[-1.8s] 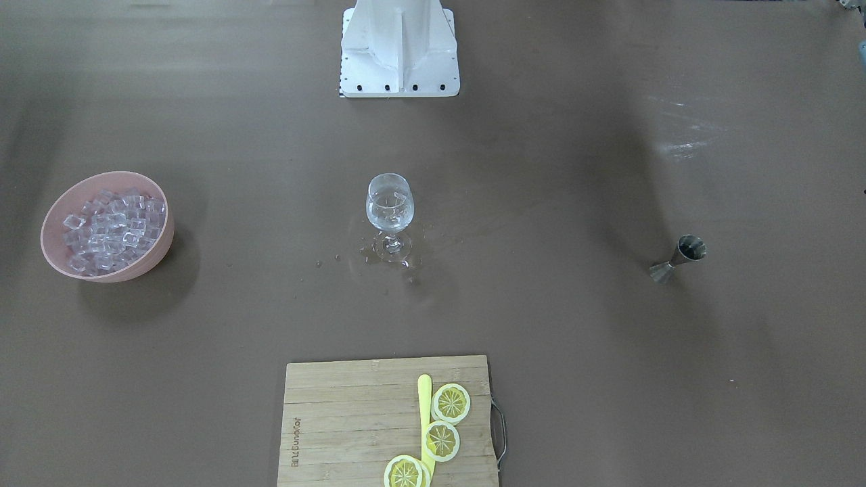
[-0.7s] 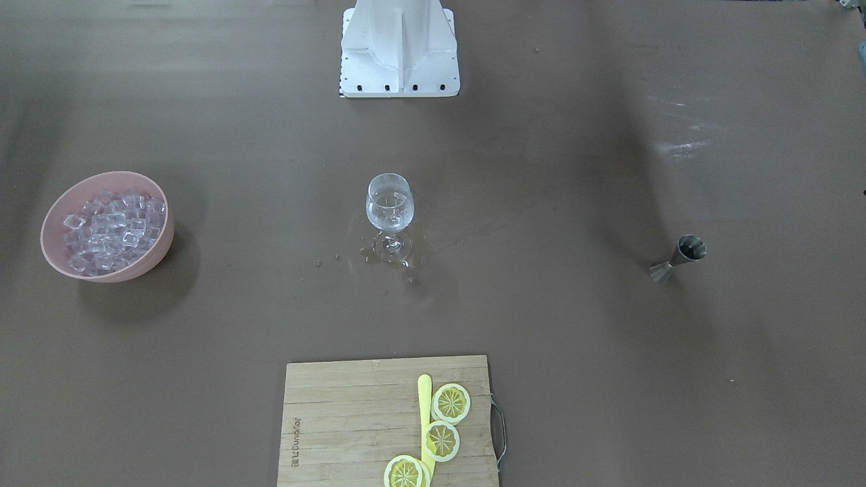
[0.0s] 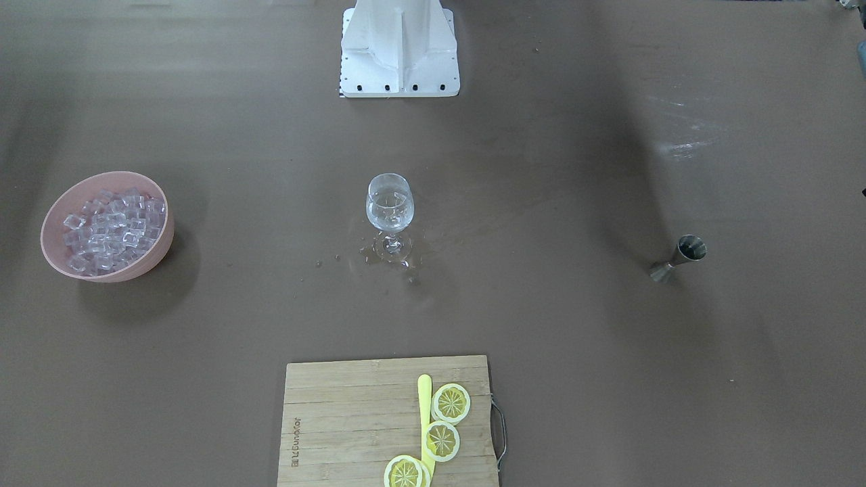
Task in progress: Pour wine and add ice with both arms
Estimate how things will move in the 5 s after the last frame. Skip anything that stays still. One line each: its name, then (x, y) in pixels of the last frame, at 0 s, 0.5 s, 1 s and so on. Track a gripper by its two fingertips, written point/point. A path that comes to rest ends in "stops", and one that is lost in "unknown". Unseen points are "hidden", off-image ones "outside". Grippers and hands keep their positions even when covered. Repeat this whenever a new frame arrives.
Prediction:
robot's left gripper: outside outside outside/(854, 209) (814, 260)/(761, 236) (801, 255)/(750, 225) (750, 257)/(704, 228) (723, 254)/(681, 225) (704, 260)/(661, 234) (690, 270)/(647, 245) (681, 273)/(638, 249) (681, 275)/(642, 252)

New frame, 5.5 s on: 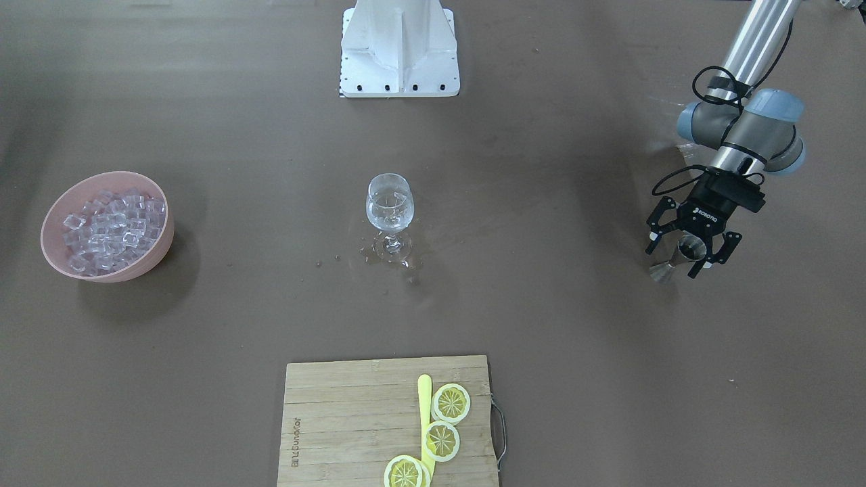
steel jigger: (681, 256) (683, 257) (660, 256) (624, 254) (589, 250) (557, 233) (521, 218) (472, 210) (426, 202) stops
robot's left gripper: (688, 277)/(648, 255) (682, 280)/(654, 265) (669, 274)/(659, 269) (631, 271)/(622, 264) (570, 279)/(559, 270) (526, 260)/(516, 250) (486, 235)/(477, 226) (434, 222)/(428, 214) (416, 228)/(412, 223) stops

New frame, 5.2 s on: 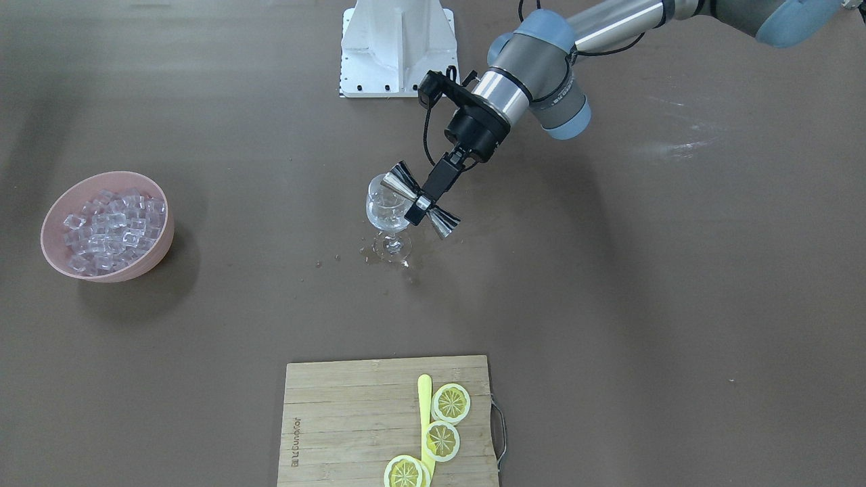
steel jigger: (421, 200) (422, 203) (422, 205) (444, 211) (470, 218) (528, 241) (596, 268) (655, 290) (714, 313) (749, 320) (752, 323)
robot's left gripper: (409, 224)/(410, 224) (411, 226)/(413, 228) (411, 229)/(414, 231) (404, 222)/(409, 225) (435, 227)/(433, 228) (523, 265)/(512, 262) (614, 313)/(600, 308) (679, 337)/(667, 333) (727, 333)/(715, 331) (746, 334)/(735, 332) (751, 345)/(739, 344)
robot's right gripper: outside outside outside outside outside outside outside (4, 180)/outside (30, 187)/outside (41, 195)/outside (42, 196)/outside

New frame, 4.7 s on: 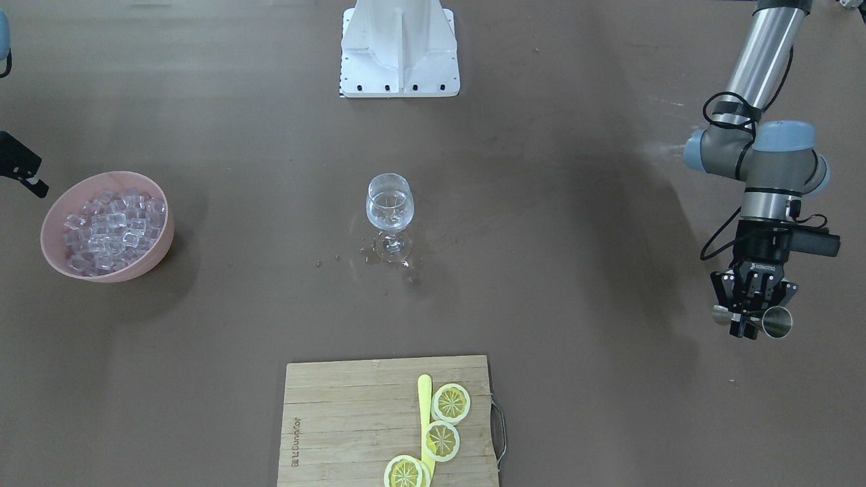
steel jigger: (758, 321) (750, 324) (742, 328) stops
clear ice cube: (118, 221) (118, 221) (118, 221) (118, 221) (118, 221) (118, 221) (118, 221) (118, 221) (121, 220) (177, 207) (234, 194)
robot's left gripper: (749, 338)/(737, 337) (751, 346)/(739, 345) (760, 345)/(728, 343) (772, 345)/(720, 340) (835, 350)/(777, 343) (865, 326)/(805, 322) outside/(821, 284) outside/(824, 258) outside/(825, 256) outside/(826, 255) outside/(837, 247)
robot's right gripper: (41, 195)/outside (43, 195)/outside (42, 194)/outside (42, 193)/outside (44, 194)/outside (96, 204)/(42, 212) (126, 222)/(74, 230) (130, 223)/(93, 229) (131, 220)/(105, 225) (130, 212)/(116, 215) (171, 188)/(155, 192)

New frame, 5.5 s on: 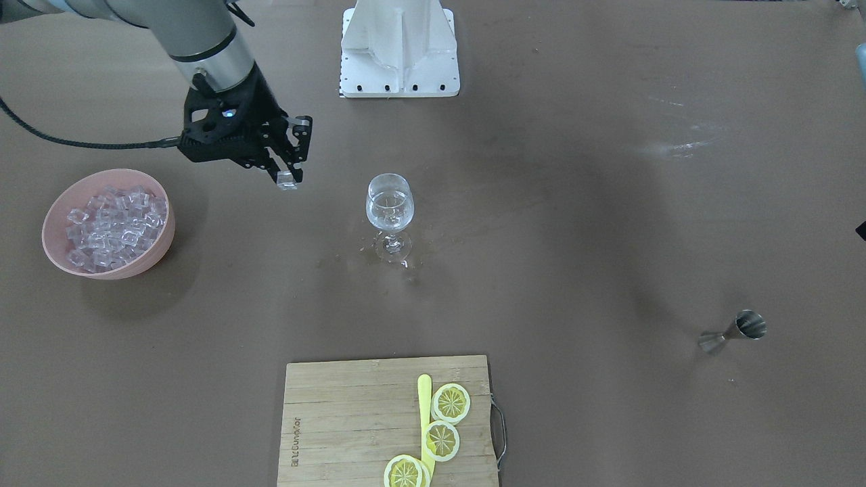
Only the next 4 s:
clear ice cube: (287, 181) (346, 184) (386, 193) (390, 210) stops
robot's left gripper: outside/(864, 236) outside outside outside outside outside outside outside outside
robot's right gripper: (295, 179)/(279, 181) (377, 184)/(360, 186) (400, 185)/(378, 187) (378, 184)/(319, 190) (159, 211)/(92, 225) outside outside outside outside

